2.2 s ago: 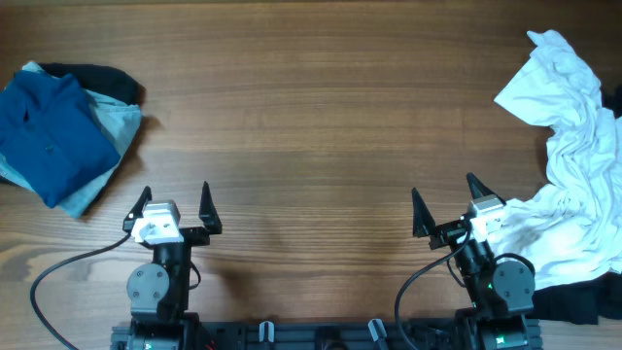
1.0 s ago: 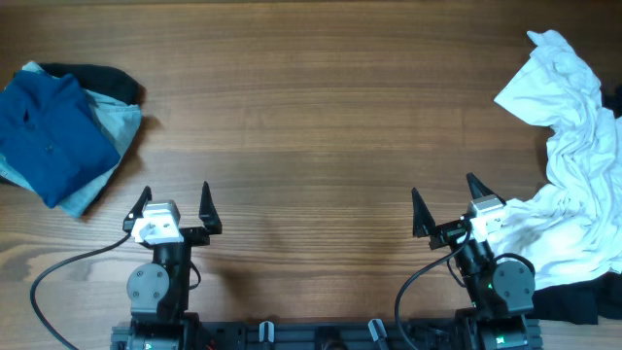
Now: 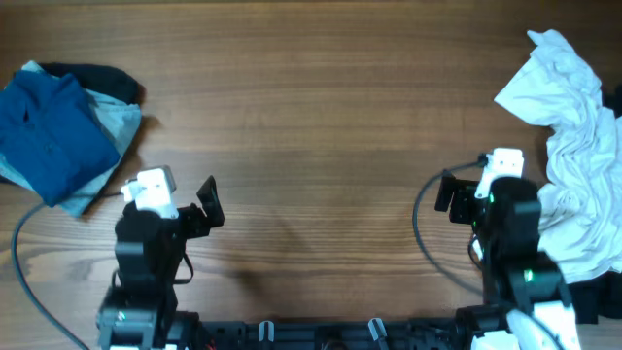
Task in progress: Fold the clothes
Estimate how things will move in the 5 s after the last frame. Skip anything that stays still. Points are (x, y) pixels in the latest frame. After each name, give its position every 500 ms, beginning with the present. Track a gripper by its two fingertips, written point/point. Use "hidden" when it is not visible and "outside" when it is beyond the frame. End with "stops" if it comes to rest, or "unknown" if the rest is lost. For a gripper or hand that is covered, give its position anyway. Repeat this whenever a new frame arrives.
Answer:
white t-shirt: (575, 175) (573, 177) (573, 177) (539, 136) (469, 140) (455, 150) (425, 128) (335, 97) (315, 90) (308, 99) (295, 114)
black garment with white lettering: (546, 220) (546, 220) (546, 220) (545, 219) (539, 216) (539, 216) (537, 214) (532, 209) stops
robot's left gripper: (160, 189)/(209, 181) (176, 184)/(224, 177) (176, 185)/(224, 178) (176, 184)/(224, 177) (176, 184)/(224, 177) (243, 179)/(278, 169) (315, 154)/(316, 154) (234, 158)/(263, 131) (326, 162)/(354, 152) (327, 158)/(340, 151) (229, 200)/(229, 200)
robot's right gripper: (446, 173)/(499, 178) (470, 209)/(509, 236) (485, 219)/(485, 219) (443, 148)/(443, 148) (283, 164)/(310, 144) (429, 158)/(474, 174) (429, 160)/(475, 178) (432, 162)/(479, 179) (433, 163)/(479, 180) (433, 163)/(479, 180) (442, 162)/(482, 175)

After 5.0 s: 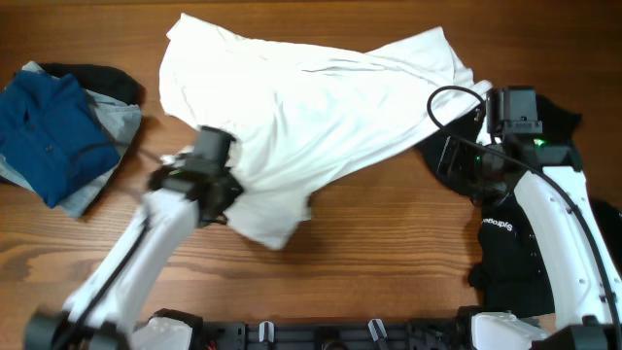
white t-shirt: (295, 114) (268, 128) (270, 128) (270, 128) (269, 126) (268, 124) stops
black garment with white lettering: (531, 208) (528, 210) (548, 206) (540, 208) (540, 208) (540, 208) (540, 208) (540, 208) (550, 209) stops
robot's left gripper: (229, 200)/(229, 200) (151, 206)/(151, 206) stops
robot's right gripper: (442, 162)/(482, 175) (437, 176)/(437, 176) (509, 157)/(517, 165) (411, 145)/(431, 146) (393, 98)/(419, 104) (395, 138)/(419, 141) (391, 111)/(423, 117) (451, 145)/(464, 150) (527, 146)/(543, 163) (432, 168)/(457, 185) (416, 148)/(433, 159)

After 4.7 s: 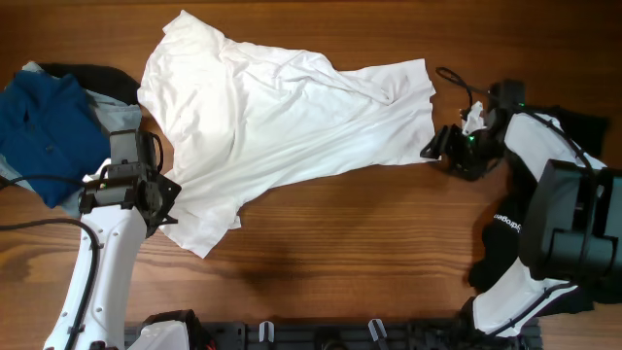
white t-shirt: (264, 123) (264, 123) (271, 115) (281, 102) (292, 88) (291, 75) (297, 102) (299, 109) (296, 99) stops
robot's left gripper: (155, 206)/(155, 206) (155, 206)/(155, 206) (153, 196)/(153, 196) (67, 104)/(67, 104) (94, 22)/(94, 22) outside (193, 204)/(193, 204) (172, 201)/(172, 201) (171, 146)/(171, 146) (168, 134)/(191, 115) (243, 167)/(265, 161)
robot's right gripper: (423, 155)/(444, 170) (421, 149)/(430, 156) (439, 138)/(440, 138) (565, 52)/(566, 52) outside outside (481, 157)/(482, 157) (485, 161)/(486, 161) (469, 98)/(470, 98) (463, 107)/(465, 108) (450, 139)/(454, 141)

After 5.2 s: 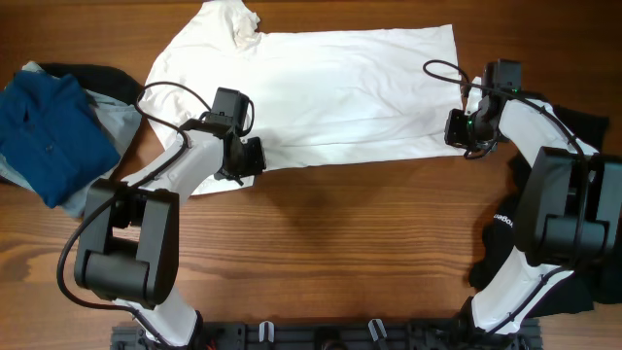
white t-shirt: (296, 97) (295, 96) (294, 95) (293, 99) (291, 110) (293, 118) (295, 126) (295, 129) (295, 129) (301, 136) (301, 136)
robot's left gripper: (247, 168)/(258, 166) (233, 115)/(233, 115) (197, 155)/(217, 150) (174, 183)/(180, 180) (163, 210)/(163, 210) (151, 214)/(176, 204) (153, 212)/(178, 203) (154, 212)/(178, 202) (154, 212)/(179, 202) (154, 227)/(179, 219) (141, 114)/(188, 95)
robot's right gripper: (450, 140)/(454, 141) (450, 140)/(453, 141) (450, 140)/(453, 141) (451, 143)/(454, 144) (458, 161)/(458, 161) (450, 155)/(463, 161) (451, 157)/(457, 160) (444, 119)/(448, 121) (455, 150)/(459, 152) (465, 188)/(465, 189) (442, 127)/(482, 142)

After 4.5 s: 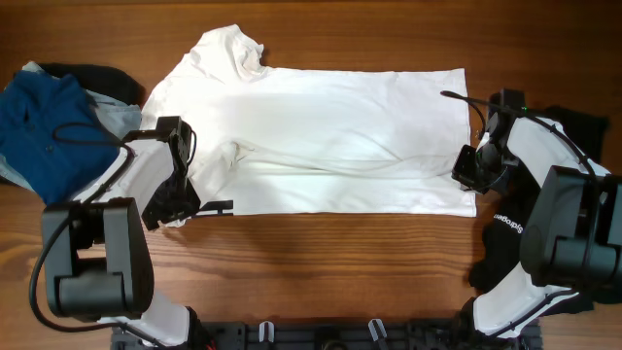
white t-shirt: (301, 136) (301, 136) (301, 136) (301, 136) (301, 137) (301, 138) (303, 142) (307, 158) (312, 175) stops
robot's left gripper: (155, 228)/(178, 220) (144, 107)/(191, 90) (169, 56)/(207, 51) (194, 65)/(194, 65) (210, 92)/(211, 91) (211, 92)/(211, 92) (206, 86)/(206, 86) (162, 116)/(162, 116) (158, 163)/(158, 163) (149, 187)/(166, 176) (196, 147)/(217, 136)
robot's right gripper: (465, 188)/(465, 189) (442, 126)/(482, 142) (441, 131)/(481, 148) (451, 132)/(477, 144) (448, 65)/(474, 73) (446, 67)/(470, 75) (456, 76)/(457, 76) (481, 109)/(482, 109) (484, 154)/(484, 154) (475, 165)/(500, 169) (452, 153)/(482, 159)

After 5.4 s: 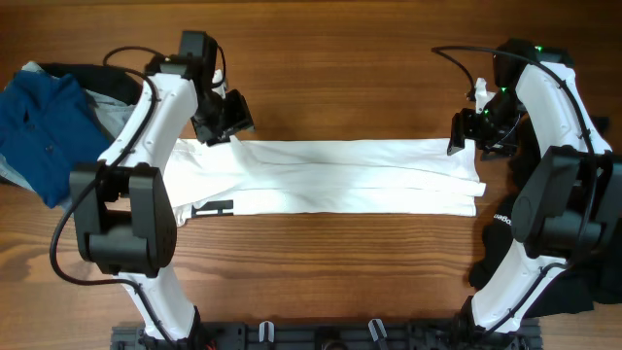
white t-shirt: (313, 177) (313, 177) (313, 177) (313, 177) (313, 177) (313, 177) (313, 177) (342, 177) (330, 177) (322, 177) (321, 177)
robot's left gripper: (230, 137)/(252, 127) (227, 145)/(242, 138) (235, 156)/(237, 155) (253, 165)/(253, 165) (269, 177)/(281, 175) (204, 176)/(228, 166) (201, 173)/(228, 161) (200, 178)/(227, 166) stops
robot's right gripper: (450, 152)/(481, 158) (450, 152)/(480, 158) (450, 152)/(480, 158) (450, 152)/(480, 158) (450, 153)/(480, 159) (460, 168)/(495, 180) (443, 178)/(457, 180) (486, 171)/(486, 171) (446, 154)/(447, 154) (367, 158)/(378, 156) (358, 153)/(378, 150)

